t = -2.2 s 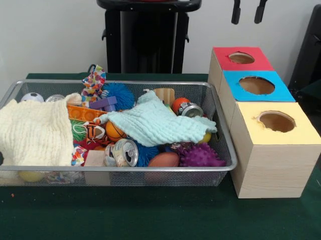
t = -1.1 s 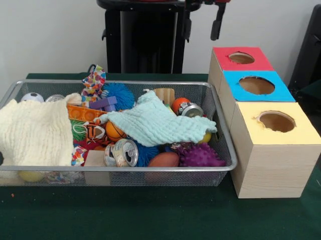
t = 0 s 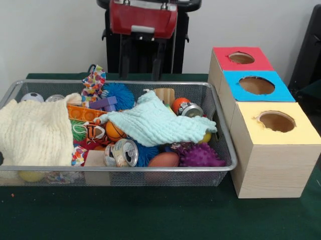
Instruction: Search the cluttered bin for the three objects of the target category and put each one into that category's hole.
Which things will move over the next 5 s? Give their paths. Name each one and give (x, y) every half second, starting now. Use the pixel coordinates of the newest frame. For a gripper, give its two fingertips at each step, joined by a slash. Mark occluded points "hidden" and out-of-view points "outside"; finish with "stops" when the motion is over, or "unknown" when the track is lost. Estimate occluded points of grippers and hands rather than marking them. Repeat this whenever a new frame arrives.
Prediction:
mint green cloth: (155, 121) (155, 121) (156, 122) (156, 120) (153, 117) (145, 119) (141, 118) (143, 113) (154, 100) (157, 99) (161, 106)
crushed clear plastic bottle with blue label: hidden hidden hidden hidden (143, 134) (135, 136) (127, 135) (130, 127) (136, 89) (138, 86) (152, 100)
dented cream soda can: (121, 154) (121, 154) (121, 154) (121, 154) (117, 153) (104, 151) (91, 149) stops
crushed silver can: (181, 139) (181, 139) (181, 139) (180, 136) (174, 134) (163, 136) (159, 137) (169, 138) (158, 144) (155, 145) (155, 145)
blue spiky ball: (142, 151) (142, 151) (142, 151) (142, 152) (140, 154) (135, 157) (128, 161) (128, 157) (128, 155) stops
small orange basketball: (118, 129) (118, 129) (118, 129) (118, 129) (115, 129) (109, 128) (107, 129) (115, 132) stops
gripper: (150, 80)/(126, 78) (142, 107)/(119, 105) (159, 126)/(138, 127) (173, 127)/(156, 128) (166, 127)/(151, 127) (144, 142)/(132, 141) (132, 143)/(132, 143) (142, 122)/(142, 122) (150, 86)/(150, 86) (151, 79)/(150, 79) (156, 89)/(156, 89)

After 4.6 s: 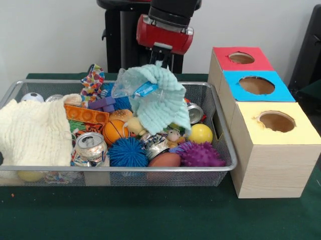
mint green cloth: (157, 99) (163, 108) (166, 115) (167, 118) stops
crushed clear plastic bottle with blue label: (138, 87) (156, 103) (164, 134) (165, 151) (165, 151) (165, 151) (165, 151) (165, 151) (165, 151) (165, 147) (166, 144)
gripper: (152, 82)/(152, 82) (159, 96)/(159, 96) (191, 110)/(174, 106) (187, 93)/(171, 89) (196, 71)/(179, 67) (197, 76)/(176, 71) (194, 86)/(172, 81) (185, 111)/(165, 107) (194, 132)/(175, 128) (193, 148)/(175, 144) (192, 154)/(174, 150)

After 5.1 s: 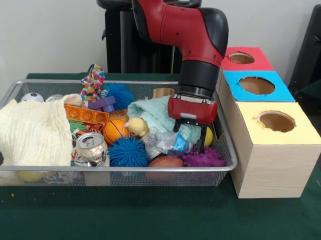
crushed clear plastic bottle with blue label: (166, 143) (167, 143) (165, 152) (165, 154) (165, 154) (165, 154) (164, 154) (162, 156) (160, 161) (157, 162) (155, 163)
crushed silver can: (154, 145) (154, 145) (154, 145) (154, 145) (154, 145) (154, 145) (154, 145) (154, 145) (153, 143) (152, 141) (151, 140)
gripper: (192, 154)/(174, 150) (194, 154)/(176, 150) (202, 148)/(183, 145) (220, 139)/(199, 136) (214, 139)/(193, 136) (193, 136)/(172, 131) (178, 137)/(159, 132) (175, 149)/(156, 143) (176, 156)/(157, 150) (174, 161)/(154, 156) (170, 164)/(150, 159)

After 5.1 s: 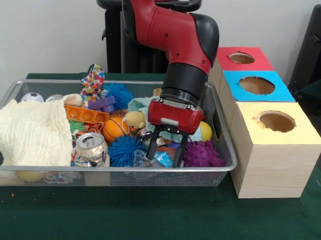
crushed clear plastic bottle with blue label: (155, 163) (157, 163) (157, 162) (153, 161) (155, 164) (161, 160) (182, 138) (197, 106) (197, 79) (214, 66) (243, 49)
gripper: (170, 164)/(151, 158) (173, 164)/(154, 157) (174, 163)/(156, 156) (168, 164)/(152, 155) (156, 162)/(156, 162) (156, 160)/(156, 160) (180, 132)/(180, 132) (210, 98)/(210, 98) (197, 66)/(197, 66) (214, 54)/(214, 54) (256, 39)/(256, 39)

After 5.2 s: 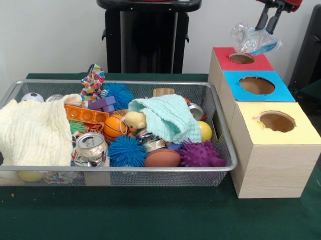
crushed clear plastic bottle with blue label: (255, 40) (242, 20) (222, 6) (226, 2) (252, 8) (251, 16) (245, 23) (243, 33) (247, 45) (245, 55) (240, 65)
gripper: (262, 28)/(262, 28) (252, 13)/(252, 13) outside outside outside (263, 6)/(263, 6) (255, 16)/(255, 16) (252, 26)/(252, 26) (257, 37)/(257, 37) (255, 46)/(255, 46) (247, 60)/(247, 60)

